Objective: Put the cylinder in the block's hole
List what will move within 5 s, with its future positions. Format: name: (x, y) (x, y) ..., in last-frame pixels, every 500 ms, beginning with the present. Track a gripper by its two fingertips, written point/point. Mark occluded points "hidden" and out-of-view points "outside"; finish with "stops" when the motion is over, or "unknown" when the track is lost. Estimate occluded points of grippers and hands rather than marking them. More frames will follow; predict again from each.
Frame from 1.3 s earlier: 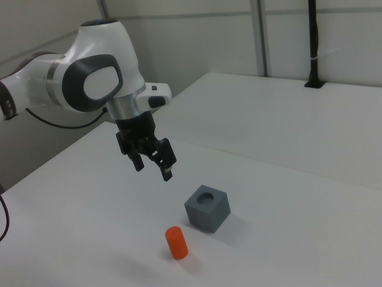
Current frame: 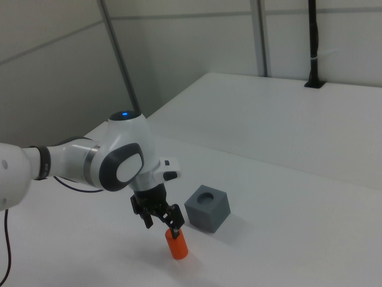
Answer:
orange cylinder: (177, 243) (173, 242) (177, 217) (184, 190) (196, 183) (199, 186) (202, 189) stops
gripper: (176, 237)/(151, 227) (178, 243)/(160, 236) (180, 237)/(166, 232) (189, 186)/(175, 181) (203, 184)/(189, 180) (205, 189)/(192, 185) (206, 192)/(193, 188) (211, 190)/(189, 184) (199, 171)/(173, 164) (173, 175)/(147, 165) (166, 185)/(140, 174)

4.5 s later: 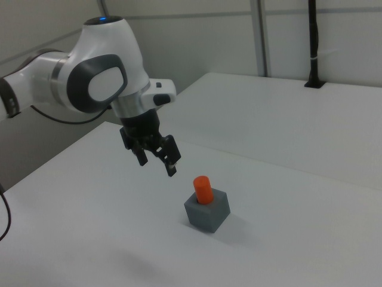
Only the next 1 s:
gripper: (173, 175)/(147, 165) (166, 185)/(140, 174) (166, 184)/(140, 173)

